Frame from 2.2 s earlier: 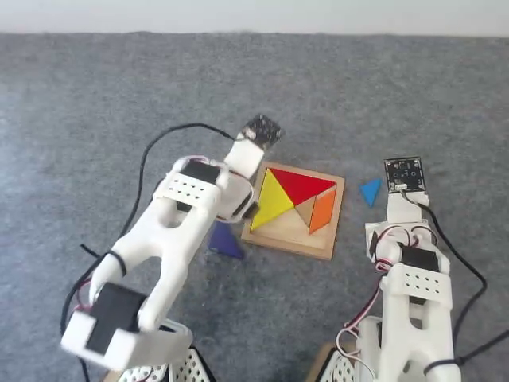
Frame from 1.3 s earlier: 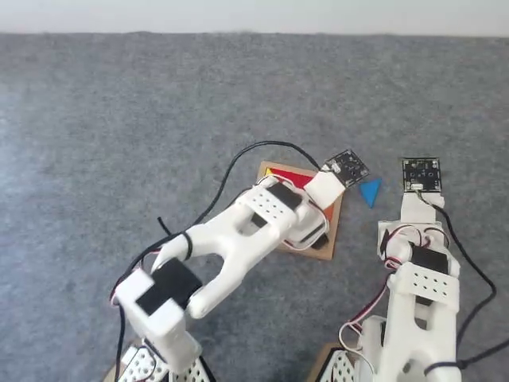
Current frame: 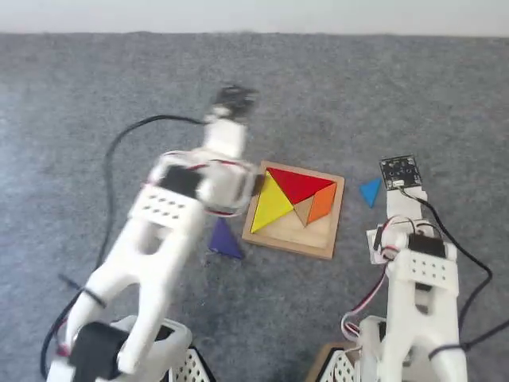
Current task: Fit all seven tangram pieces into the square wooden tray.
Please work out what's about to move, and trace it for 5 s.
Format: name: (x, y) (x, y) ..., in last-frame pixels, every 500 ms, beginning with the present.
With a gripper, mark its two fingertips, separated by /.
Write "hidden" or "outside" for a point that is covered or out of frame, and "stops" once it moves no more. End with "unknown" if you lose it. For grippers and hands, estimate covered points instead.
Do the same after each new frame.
green square: hidden (393, 244) hidden hidden hidden hidden hidden hidden hidden (299, 227) (301, 229)
left gripper: (230, 185)/(256, 191) (175, 197)/(202, 199) (172, 199)/(199, 200) (169, 200)/(196, 201) stops
right gripper: (378, 248)/(402, 245) (384, 246)/(407, 243) (380, 238)/(403, 234) (375, 230)/(399, 224) (347, 229)/(369, 221) (282, 240)/(303, 225) (276, 238)/(295, 222) (280, 236)/(300, 220) (279, 232)/(300, 216) (277, 222)/(300, 206) (286, 221)/(309, 207)

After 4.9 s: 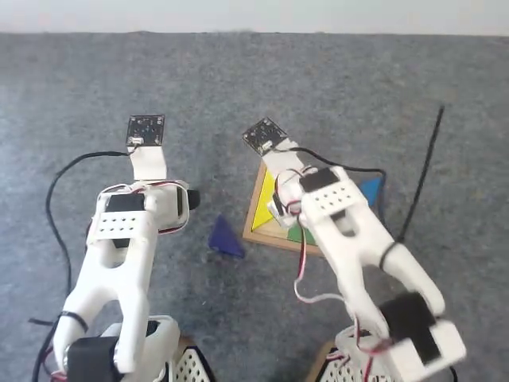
green square: (301, 229) (301, 229) (298, 228) (295, 227) (291, 223) stops
left gripper: (167, 201)/(195, 201) (167, 201)/(195, 201) (167, 201)/(195, 201) (167, 201)/(195, 201) (167, 201)/(195, 201) (167, 201)/(195, 201) (167, 201)/(195, 201) (192, 216)/(219, 220) (184, 213)/(211, 216) (179, 213)/(206, 215) (179, 213)/(206, 215)
right gripper: (279, 216)/(302, 201) (316, 244)/(338, 232) (313, 236)/(336, 225) (308, 228)/(332, 217) (304, 222)/(328, 210) (327, 223)/(352, 214) (350, 224)/(375, 218) (351, 208)/(376, 204) (352, 184)/(379, 182) (350, 184)/(378, 184) (349, 186)/(377, 186)

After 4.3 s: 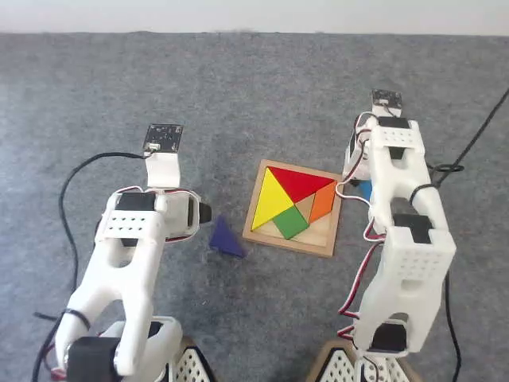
small light blue triangle: (371, 191) (369, 191) (367, 191) (366, 191) (369, 191) hidden hidden (368, 188) (367, 186) (363, 183) (357, 180)
right gripper: (351, 183)/(379, 183) (349, 185)/(378, 185) (348, 187)/(376, 187) (346, 189)/(375, 189) (350, 189)/(378, 191) (350, 190)/(377, 193) (350, 186)/(377, 193) (354, 175)/(378, 190) (360, 173)/(379, 190) (359, 171)/(375, 188) (354, 168)/(368, 185)

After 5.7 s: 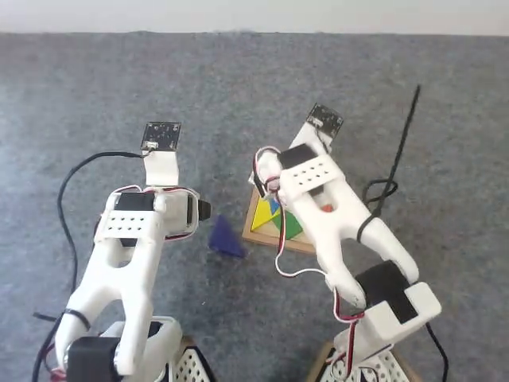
small light blue triangle: (276, 204) (257, 216) (263, 229) (266, 235) (266, 235) (266, 235) (266, 235) (266, 235) (266, 235) (264, 234) (260, 232)
left gripper: (178, 211)/(205, 213) (178, 211)/(205, 213) (178, 211)/(205, 213) (181, 210)/(209, 214) (198, 211)/(228, 220) (225, 232)/(253, 244) (243, 246)/(266, 260) (237, 237)/(260, 250) (244, 244)/(266, 257) (240, 231)/(261, 243) (240, 209)/(262, 220)
right gripper: (270, 196)/(287, 207) (251, 208)/(269, 219) (255, 220)/(273, 231) (275, 223)/(299, 232) (326, 221)/(355, 220) (358, 238)/(387, 236) (370, 257)/(396, 257) stops

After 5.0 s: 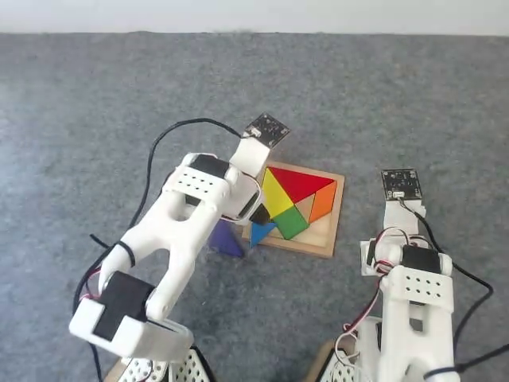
small light blue triangle: (260, 232) (260, 232) (260, 232) (262, 232) (262, 232) (262, 232) (271, 219) stops
left gripper: (240, 209)/(262, 220) (212, 228)/(235, 237) (224, 218)/(246, 228) (232, 201)/(254, 210) (236, 204)/(259, 214) (228, 237)/(250, 248) (237, 221)/(259, 232) (240, 213)/(261, 223) (242, 203)/(264, 212) (225, 203)/(250, 212) (191, 225)/(225, 235)

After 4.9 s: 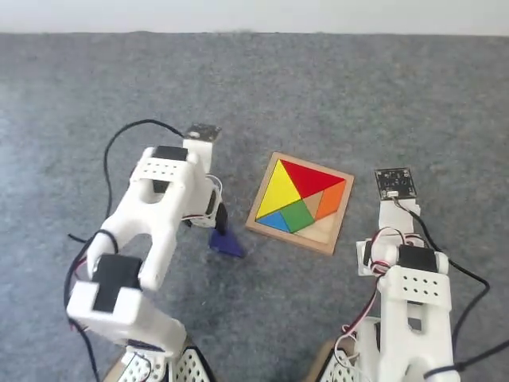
dark blue triangle: (224, 241) (216, 244) (216, 245) (216, 247) (214, 250) (205, 244) (200, 240) (198, 238) (197, 235) stops
left gripper: (188, 224)/(222, 233) (202, 229)/(235, 244) (198, 235)/(231, 249) (195, 241)/(227, 253) (200, 244)/(226, 255) (178, 216)/(202, 225) (158, 219)/(186, 227) (167, 238)/(197, 247) (181, 240)/(209, 250) (183, 227)/(209, 237) (183, 216)/(208, 227)

